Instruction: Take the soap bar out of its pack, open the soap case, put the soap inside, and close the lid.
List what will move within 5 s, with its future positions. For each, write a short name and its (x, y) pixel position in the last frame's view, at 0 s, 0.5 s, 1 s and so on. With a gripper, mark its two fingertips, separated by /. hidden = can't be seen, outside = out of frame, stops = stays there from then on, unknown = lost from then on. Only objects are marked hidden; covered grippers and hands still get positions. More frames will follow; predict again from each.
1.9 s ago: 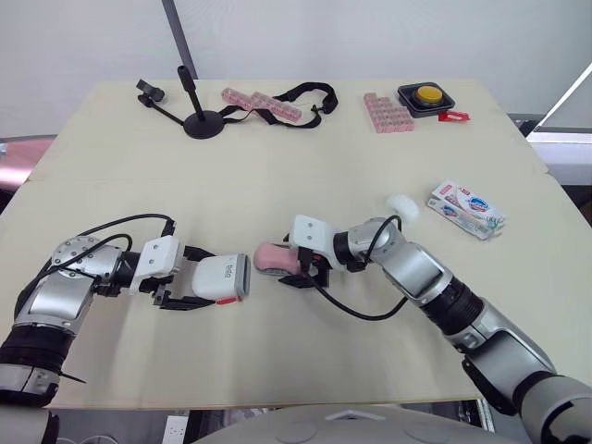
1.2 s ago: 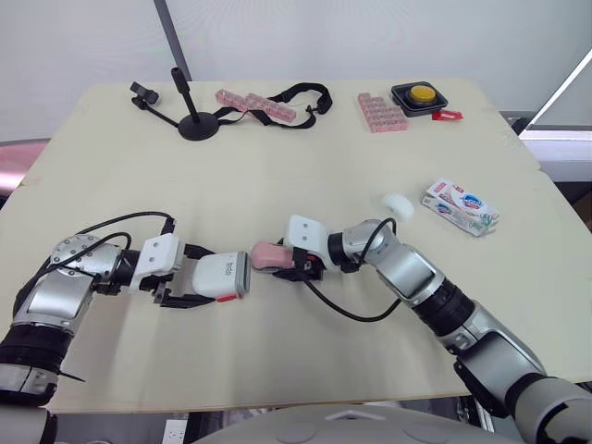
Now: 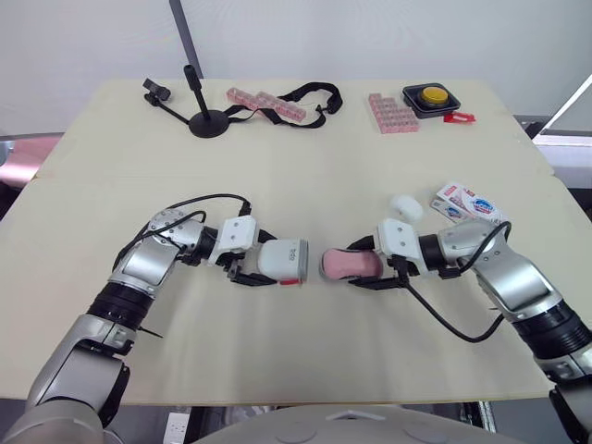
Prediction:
pink soap bar in grey holder: (352, 265) (339, 261) (334, 259) (338, 260) (339, 260) (339, 260) (337, 259) (331, 257) (322, 257) (313, 256) (307, 257)
grey soap case with red tab: (283, 261) (287, 260) (291, 259) (294, 259) stops
left gripper: (282, 242)/(278, 282) (286, 241)/(282, 281) (290, 241)/(287, 280) (293, 241)/(290, 280) (294, 241)/(290, 280) (294, 241)/(290, 280) (294, 240)/(290, 280) (294, 240)/(290, 279) (295, 240)/(292, 279) stops
right gripper: (346, 249)/(348, 282) (334, 247)/(335, 279) (324, 241)/(324, 278) (333, 238)/(333, 279) (349, 242)/(350, 282) (351, 245)/(352, 284) (343, 244)/(343, 279) (341, 243)/(340, 274) (337, 239)/(336, 274) (333, 235)/(332, 275) (333, 237)/(333, 269)

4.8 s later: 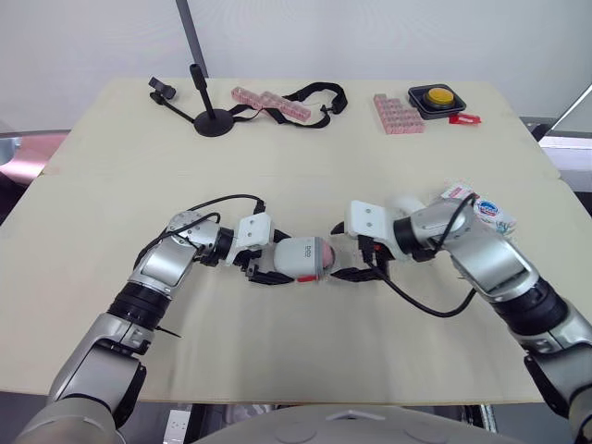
pink soap bar in grey holder: (308, 256) (305, 257) (304, 256) (305, 244) (309, 229) (317, 219) (319, 225) stops
grey soap case with red tab: (299, 258) (299, 258) (299, 257) (301, 245) (304, 230) (311, 219) (313, 225) stops
left gripper: (297, 241)/(295, 280) (297, 241)/(294, 280) (296, 240)/(294, 279) (297, 228)/(297, 267) (300, 212)/(302, 252) (306, 201)/(310, 242) (309, 206)/(312, 247) stops
right gripper: (330, 233)/(330, 275) (338, 244)/(338, 261) (333, 254)/(333, 260) (352, 256)/(349, 267) (370, 253)/(363, 268) (356, 236)/(343, 246) (350, 231)/(334, 244) (349, 232)/(330, 249) (342, 228)/(319, 244) (338, 227)/(314, 239) (337, 227)/(314, 239)

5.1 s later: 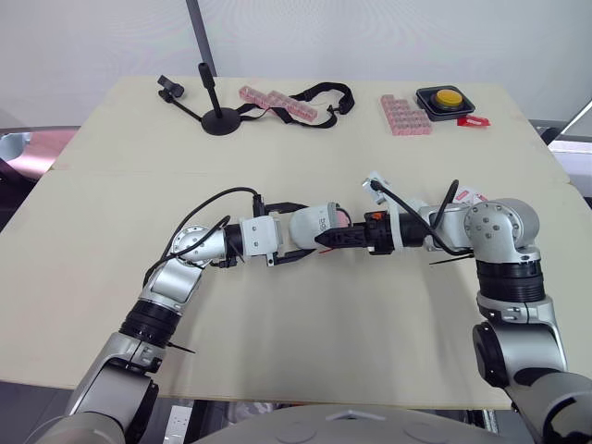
pink soap bar in grey holder: (321, 225) (320, 224) (329, 226) (345, 235) (350, 241) stops
grey soap case with red tab: (316, 227) (315, 226) (323, 229) (340, 238) (348, 243) stops
left gripper: (312, 207)/(315, 249) (311, 207)/(315, 248) (307, 208)/(315, 251) (312, 215)/(321, 256) (329, 218)/(339, 258) (338, 216)/(347, 255) (341, 217)/(350, 257) (342, 215)/(351, 256) (340, 214)/(350, 254) (341, 222)/(348, 250) (342, 224)/(347, 250)
right gripper: (337, 228)/(314, 239) (335, 225)/(314, 235) (341, 226)/(322, 239) (352, 231)/(340, 249) (355, 234)/(349, 255) (352, 232)/(348, 253) stops

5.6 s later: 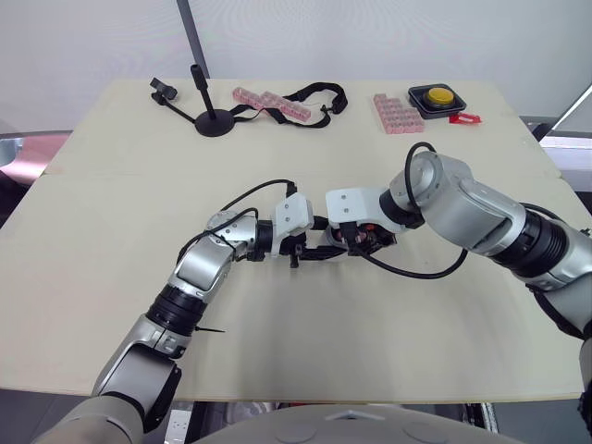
pink soap bar in grey holder: (346, 241) (344, 241) (341, 240) (327, 241) (314, 253) (319, 266) (324, 277) (327, 281) stops
grey soap case with red tab: (344, 242) (343, 242) (339, 242) (325, 243) (313, 256) (318, 268) (323, 278) (325, 283) (324, 288) stops
left gripper: (342, 226)/(347, 250) (341, 225)/(345, 249) (337, 224)/(341, 249) (322, 227)/(326, 253) (309, 240)/(314, 265) (314, 250)/(317, 279) (319, 260)/(320, 290) (321, 263)/(323, 295) (321, 269)/(321, 300) stops
right gripper: (350, 234)/(345, 254) (348, 233)/(344, 256) (351, 227)/(349, 264) (352, 222)/(352, 262) (397, 222)/(388, 259) (464, 235)/(450, 268) (502, 233)/(483, 262) (433, 177)/(414, 204) (413, 187)/(394, 210) (413, 194)/(393, 215) (415, 197)/(397, 217)

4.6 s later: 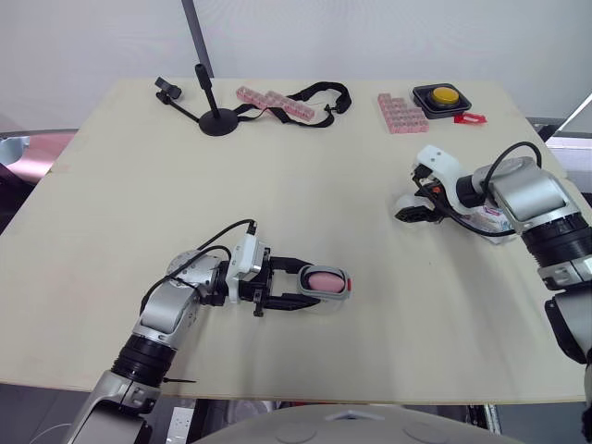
pink soap bar in grey holder: (325, 286) (326, 285) (325, 286) (323, 284) (324, 277) (325, 270) stops
grey soap case with red tab: (323, 289) (325, 288) (324, 289) (322, 287) (323, 278) (325, 272) stops
white soap case lid: (413, 208) (411, 209) (406, 205) (388, 216) (355, 241) (336, 248) (329, 253) stops
left gripper: (320, 269)/(321, 301) (321, 268)/(322, 300) (320, 269)/(321, 301) (319, 268)/(319, 299) (320, 260)/(321, 290) (323, 252)/(324, 282) stops
right gripper: (413, 194)/(394, 216) (416, 198)/(398, 218) (409, 194)/(396, 216) (387, 202)/(380, 230) (353, 223)/(352, 257) (336, 228)/(334, 265) (328, 233)/(327, 270) stops

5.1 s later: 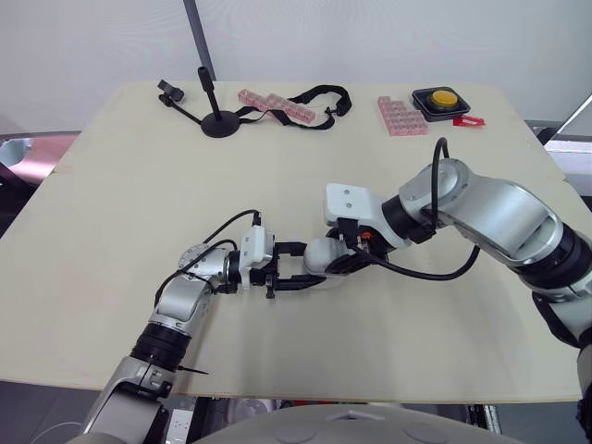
right gripper: (326, 235)/(324, 270) (327, 235)/(326, 271) (327, 236)/(326, 272) (327, 236)/(326, 273) (326, 237)/(328, 286) (333, 235)/(335, 279) (351, 233)/(354, 274) (398, 238)/(401, 268) (379, 235)/(379, 237) (333, 231)/(333, 233) (318, 235)/(318, 238)

